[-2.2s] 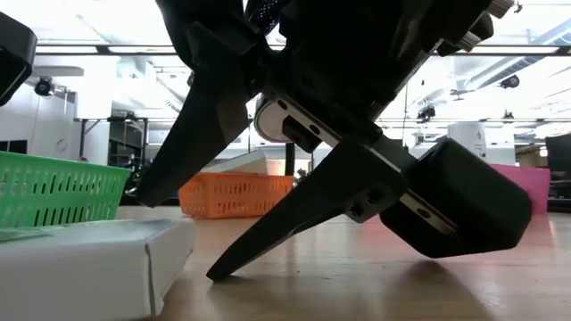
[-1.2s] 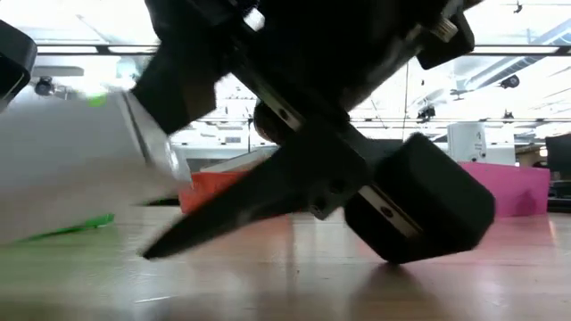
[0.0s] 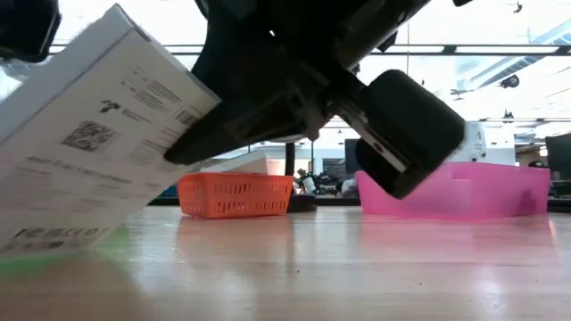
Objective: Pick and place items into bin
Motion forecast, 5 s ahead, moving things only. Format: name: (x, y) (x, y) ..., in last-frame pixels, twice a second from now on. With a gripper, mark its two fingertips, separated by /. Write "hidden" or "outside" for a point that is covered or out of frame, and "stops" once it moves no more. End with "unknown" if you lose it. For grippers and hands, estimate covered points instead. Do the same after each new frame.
white card reader box: (89, 143) (154, 95) (245, 29) (248, 65) (232, 103) (233, 140) (235, 154) (236, 160) (237, 163) stops
black desk lamp: (294, 121) (294, 121) (294, 121) (294, 121) (294, 121) (301, 122) (304, 123) stops
robot's right gripper: (165, 151)/(162, 146) (215, 110)/(212, 106) (283, 28)/(281, 27) (278, 61)/(277, 60) (256, 99)/(256, 97) (248, 137)/(248, 135) (256, 141)/(255, 138) (255, 143)/(253, 133) (244, 123)/(243, 113) (245, 112)/(245, 104) (305, 48)/(305, 48)

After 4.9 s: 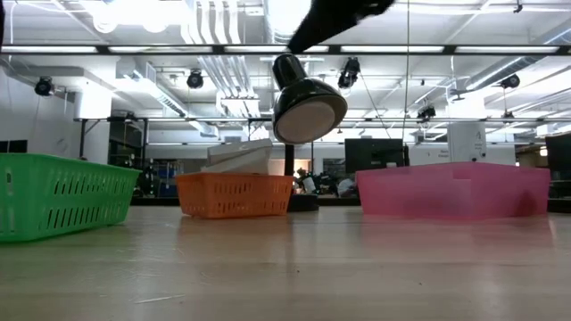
robot's left gripper: outside outside (195, 3)/(195, 3) (153, 47)/(153, 47) (130, 64)/(130, 64) (129, 65)/(129, 65) (127, 76)/(127, 76) stops
robot's right gripper: (285, 57)/(285, 56) (368, 38)/(368, 39) (400, 50)/(400, 50) (411, 77)/(411, 77) (418, 86)/(418, 86) (421, 96)/(421, 96) (440, 109)/(440, 109) (451, 88)/(451, 88) stops

